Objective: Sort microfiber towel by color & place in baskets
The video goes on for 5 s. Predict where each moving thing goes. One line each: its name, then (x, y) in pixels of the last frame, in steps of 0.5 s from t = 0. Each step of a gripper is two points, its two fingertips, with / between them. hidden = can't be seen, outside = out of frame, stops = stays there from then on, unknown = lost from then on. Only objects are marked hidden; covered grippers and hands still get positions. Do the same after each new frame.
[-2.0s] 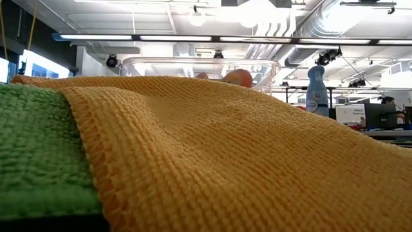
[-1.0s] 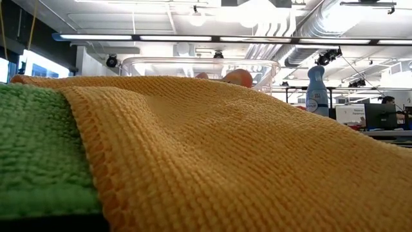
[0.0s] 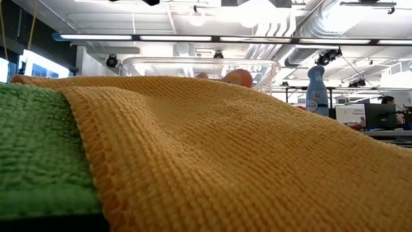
orange microfiber towel: (235, 148) (235, 148) (235, 149) (231, 113) (200, 38) (166, 7) (192, 8) (210, 27) (222, 49) (227, 64) (228, 70)
green microfiber towel: (154, 158) (154, 158) (154, 158) (154, 157) (154, 149) (156, 144) (158, 154) stops
robot's left gripper: (159, 6)/outside (103, 74)/(92, 67) (102, 99)/(91, 95) (113, 45)/(113, 45) outside outside outside outside outside (204, 38)/(204, 38) (186, 53)/(186, 53)
robot's right gripper: outside outside outside outside outside outside (322, 4)/(322, 4) (299, 21)/(299, 21) (304, 39)/(304, 39) (330, 37)/(330, 37) (340, 35)/(340, 35)

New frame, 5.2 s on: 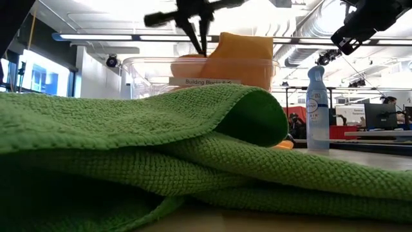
orange microfiber towel: (229, 71) (230, 82) (230, 87) (230, 82) stops
robot's left gripper: (202, 57)/(202, 57) (204, 118)/(204, 118) (202, 124)/(207, 124) (202, 89)/(210, 88) (208, 56)/(213, 54) (193, 49)/(195, 48) (159, 47)/(161, 46) (142, 62)/(143, 61) (141, 65)/(143, 64) (141, 51)/(141, 49) (124, 46)/(124, 44)
robot's right gripper: (341, 35)/(341, 35) (341, 35)/(341, 35) (343, 34)/(343, 34) (335, 41)/(335, 41) (291, 54)/(291, 55) (240, 65)/(244, 68) (236, 105)/(245, 109) (234, 122)/(246, 126) (238, 133)/(245, 135) (241, 111)/(242, 111) (251, 57)/(251, 57)

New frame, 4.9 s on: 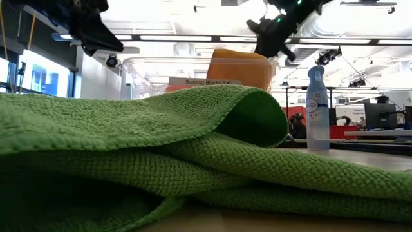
orange microfiber towel: (230, 82) (230, 82) (230, 82) (230, 82) (230, 82) (230, 82) (230, 82) (230, 82) (224, 87) (212, 94) (214, 93)
orange microfiber towel: hidden (261, 70) (268, 50) (258, 32) (219, 33) (194, 50) (191, 65) (188, 80) (177, 100) hidden hidden
robot's left gripper: (123, 49)/(123, 47) (126, 40)/(126, 37) (126, 40)/(126, 37) (112, 55)/(111, 52) (106, 39)/(104, 36) (97, 41)/(95, 38) stops
robot's right gripper: (249, 65)/(249, 65) (258, 21)/(258, 21) outside outside outside outside outside (201, 55)/(201, 55) (177, 102)/(177, 102) (166, 134)/(166, 134) (164, 120)/(167, 121)

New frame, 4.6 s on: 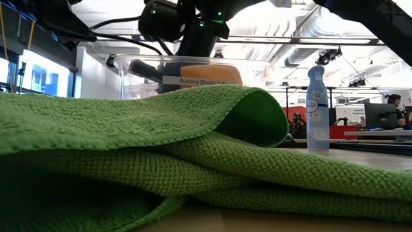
orange microfiber towel: (210, 95) (215, 92) (220, 90) stops
robot's left gripper: (97, 41)/(95, 38) (97, 41)/(95, 38) (97, 41)/(95, 38) (97, 41)/(95, 38) (97, 42)/(96, 39) (99, 44)/(98, 42) (93, 63)/(93, 62) (77, 82)/(77, 82) (79, 99)/(73, 99) (73, 113)/(64, 112) (55, 118)/(54, 117)
robot's right gripper: (164, 132)/(164, 133) (163, 117)/(169, 119) (166, 73)/(181, 81) (205, 35)/(206, 35) (230, 12)/(230, 12) (245, 20)/(245, 20) (289, 3)/(289, 3) (304, 3)/(304, 3) (302, 5)/(302, 5) (300, 8)/(300, 8) (298, 11)/(298, 11)

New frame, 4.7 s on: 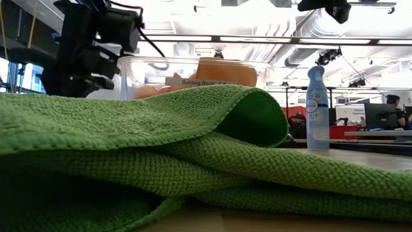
orange microfiber towel: (221, 89) (221, 89) (221, 89) (221, 89) (221, 89) (221, 89) (221, 90) (221, 92) (221, 93) (221, 98) hidden
orange microfiber towel: (175, 99) (175, 99) (175, 99) (175, 99) (175, 99) (175, 99) (175, 99) (175, 101) (175, 102) (175, 104) (175, 109)
orange microfiber towel: hidden hidden hidden (63, 66) (106, 28) (132, 15) (194, 40) (194, 49) (200, 62) (202, 74) (206, 88)
robot's left gripper: (70, 118)/(61, 117) (51, 103)/(51, 103) (76, 25)/(76, 25) outside outside outside outside outside (204, 46)/(204, 46) (194, 91)/(194, 90) (191, 119)/(199, 118)
robot's right gripper: (299, 8)/(299, 9) (297, 14)/(297, 14) (297, 15)/(297, 15) (297, 15)/(297, 15) (297, 15)/(297, 15) (296, 16)/(296, 16) (301, 23)/(301, 23) (308, 33)/(308, 33) (314, 39)/(314, 39) stops

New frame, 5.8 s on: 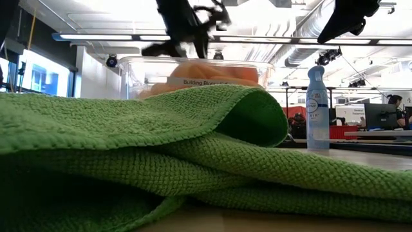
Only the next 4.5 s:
green microfiber towel: (158, 157) (158, 157) (158, 157) (158, 157) (158, 157) (157, 149) (156, 139) (155, 130) (232, 85) (328, 32)
robot's left gripper: (197, 80)/(206, 77) (183, 24)/(190, 17) (132, 34)/(135, 29) (65, 40)/(61, 33) (48, 49)/(42, 43) (54, 49)/(47, 42) (55, 46)/(49, 39) (56, 46)/(50, 39) (59, 47)/(53, 40) (60, 49)/(54, 43)
robot's right gripper: (319, 42)/(319, 42) (310, 25)/(310, 25) (282, 5)/(282, 5) outside/(253, 0) (230, 48)/(237, 65) (209, 119)/(218, 124) (214, 142)/(215, 142) (190, 87)/(190, 87) outside outside

